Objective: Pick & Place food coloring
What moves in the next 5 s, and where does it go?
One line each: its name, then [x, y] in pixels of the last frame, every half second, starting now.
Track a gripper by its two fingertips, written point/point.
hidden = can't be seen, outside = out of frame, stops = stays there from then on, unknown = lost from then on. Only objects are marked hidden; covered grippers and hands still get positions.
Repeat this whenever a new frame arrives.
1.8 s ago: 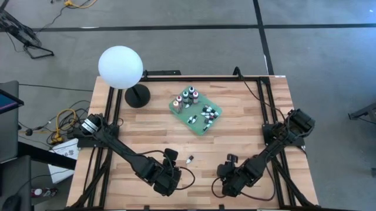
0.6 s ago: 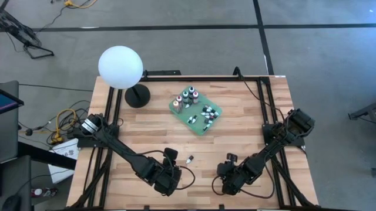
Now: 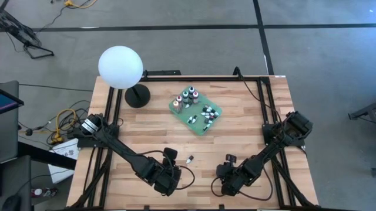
robot's left gripper: [176, 166]/[175, 171] [176, 166]/[174, 171] [176, 166]/[174, 171] [176, 166]/[174, 171] [175, 165]/[174, 170] [175, 165]/[173, 170] [170, 161]/[169, 166] [164, 164]/[164, 169] [165, 162]/[165, 167] stops
robot's right gripper: [219, 178]/[220, 171] [220, 178]/[220, 172] [220, 177]/[220, 172] [220, 177]/[221, 172] [220, 176]/[220, 173] [217, 161]/[217, 158] [207, 134]/[207, 131] [202, 117]/[203, 114] [201, 116]/[201, 113] [200, 119]/[201, 112] [207, 137]/[207, 129]

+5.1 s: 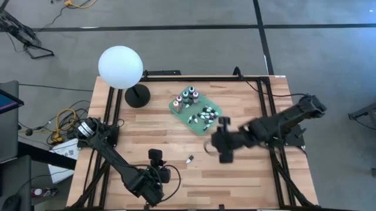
robot's left gripper: [166, 161]/[166, 166] [177, 166]/[176, 171] [187, 161]/[186, 167] [188, 155]/[187, 165] [192, 154]/[191, 163] [191, 155]/[190, 163] [190, 156]/[189, 163] [190, 157]/[189, 162] [190, 158]/[189, 162] [190, 159]/[189, 162] [195, 145]/[194, 149]
robot's right gripper: [211, 143]/[211, 135] [231, 168]/[231, 160] [239, 174]/[240, 166] [238, 178]/[238, 170] stops

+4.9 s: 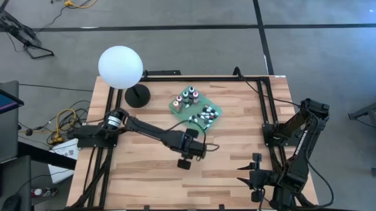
robot's left gripper: [193, 149]/[192, 152] [199, 129]/[199, 132] [200, 116]/[200, 119] [205, 115]/[204, 119] [203, 121]/[202, 127] [208, 129]/[206, 135] [205, 143]/[201, 151] [202, 129]/[202, 138] [171, 118]/[173, 126] [142, 110]/[144, 117] [145, 113]/[146, 120]
robot's right gripper: [238, 178]/[238, 170] [238, 178]/[238, 170] [235, 181]/[235, 173] [230, 180]/[231, 173] [230, 180]/[230, 172] [230, 179]/[230, 172] [226, 176]/[226, 169] [225, 173]/[225, 167] [240, 148]/[242, 141] [235, 132]/[236, 127] [222, 118]/[221, 115]

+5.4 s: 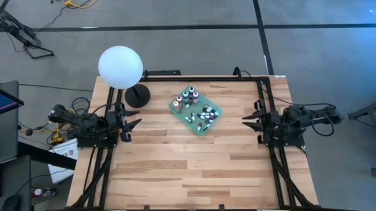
robot's left gripper: [140, 112]/[142, 119] [143, 114]/[144, 121] [146, 121]/[146, 128] [147, 118]/[148, 125] stops
robot's right gripper: [241, 122]/[241, 119] [243, 123]/[242, 120] [239, 128]/[238, 125] [238, 126]/[237, 123] [237, 126]/[236, 123] [235, 122]/[235, 119] [235, 126]/[235, 123] stops

